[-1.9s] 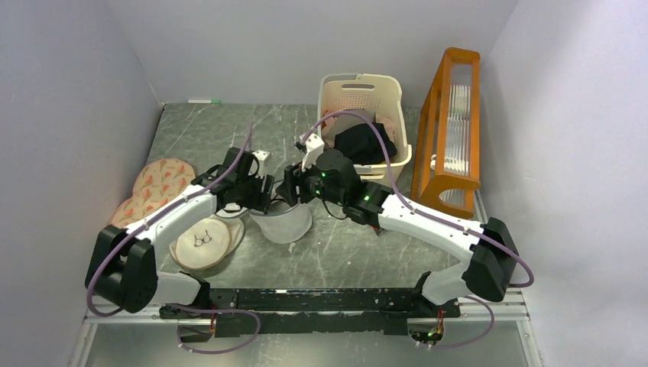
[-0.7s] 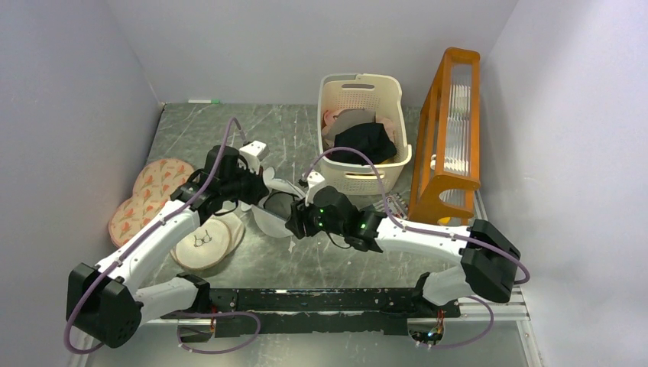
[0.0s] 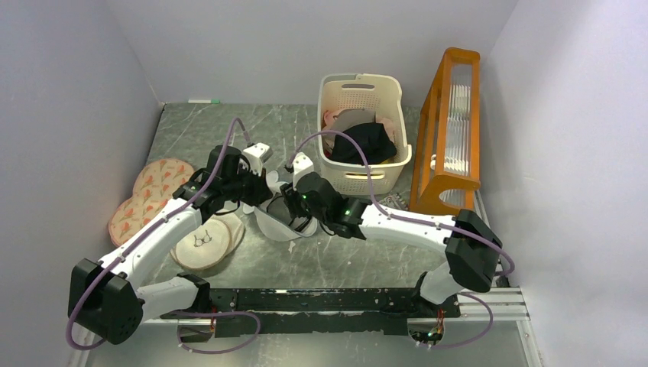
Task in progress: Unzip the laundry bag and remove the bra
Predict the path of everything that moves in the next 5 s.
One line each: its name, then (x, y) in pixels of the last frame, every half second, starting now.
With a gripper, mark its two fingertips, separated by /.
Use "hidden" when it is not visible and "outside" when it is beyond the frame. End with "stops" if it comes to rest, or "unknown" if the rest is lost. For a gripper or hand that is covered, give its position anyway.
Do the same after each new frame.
grey bra with black straps: (287, 212) (286, 212) (283, 212) (284, 215) (288, 210) (297, 201) (299, 201) (303, 205) (342, 201) (332, 194) (334, 197)
robot's left gripper: (272, 195)/(272, 195) (272, 196)/(272, 196) (272, 196)/(272, 196) (273, 197)/(273, 197) (273, 198)/(273, 198) (273, 198)/(273, 198) (275, 201)/(275, 201) (276, 205)/(276, 205) (267, 198)/(281, 206) (258, 188)/(278, 199) (245, 179)/(269, 189)
robot's right gripper: (285, 200)/(297, 193) (287, 201)/(296, 194) (288, 203)/(295, 198) (290, 200)/(291, 200) (294, 182)/(294, 182) (311, 161)/(312, 161) (301, 153)/(302, 153) (314, 143)/(315, 142) (344, 138)/(345, 138) (338, 137)/(340, 137) (321, 126)/(323, 125)

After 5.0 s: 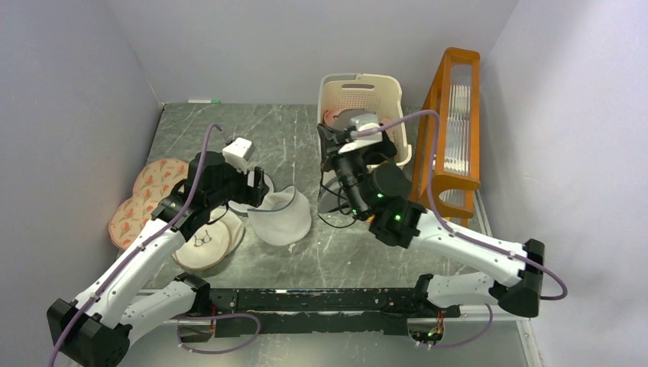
grey bra with black straps: (335, 198) (325, 111) (336, 99) (343, 101) stops
robot's left gripper: (245, 179)/(269, 189) (243, 178)/(267, 188) (244, 179)/(267, 188) (244, 180)/(268, 189) (244, 180)/(268, 189) (242, 180)/(267, 188) (225, 182)/(254, 186) (211, 193)/(229, 191) (222, 175)/(235, 176) (227, 185)/(239, 186) (234, 183)/(234, 183)
robot's right gripper: (320, 124)/(321, 124) (360, 37)/(361, 37) (353, 70)/(354, 70) (351, 109)/(352, 109) (358, 132)/(359, 132) (362, 139)/(369, 139) (371, 146)/(388, 145) (373, 153)/(390, 151) stops

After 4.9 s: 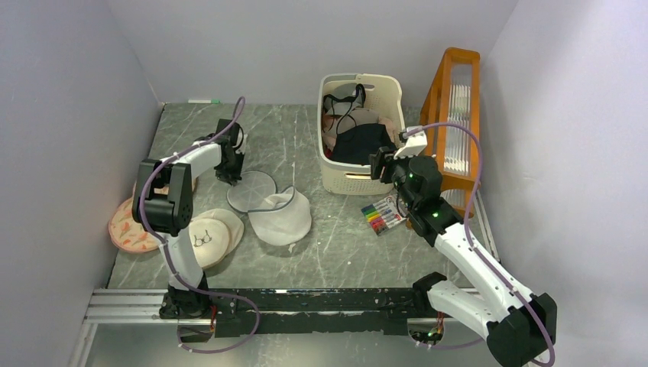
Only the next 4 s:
white mesh laundry bag: (271, 209) (268, 199) (274, 207) (284, 217) stops
robot's left gripper: (235, 184)/(236, 184) (226, 161)/(226, 161) (234, 169)/(234, 169) (273, 195)/(273, 195) (300, 223)/(300, 224) (299, 222)/(318, 237) (288, 171)/(310, 188) (259, 135)/(287, 149) (183, 109)/(218, 129)
robot's right gripper: (371, 155)/(388, 153) (372, 155)/(390, 153) (372, 155)/(389, 153) (372, 157)/(389, 154) (370, 161)/(387, 157) (373, 165)/(389, 162) (377, 163)/(395, 158) (394, 158)/(424, 149) (460, 164)/(503, 152)

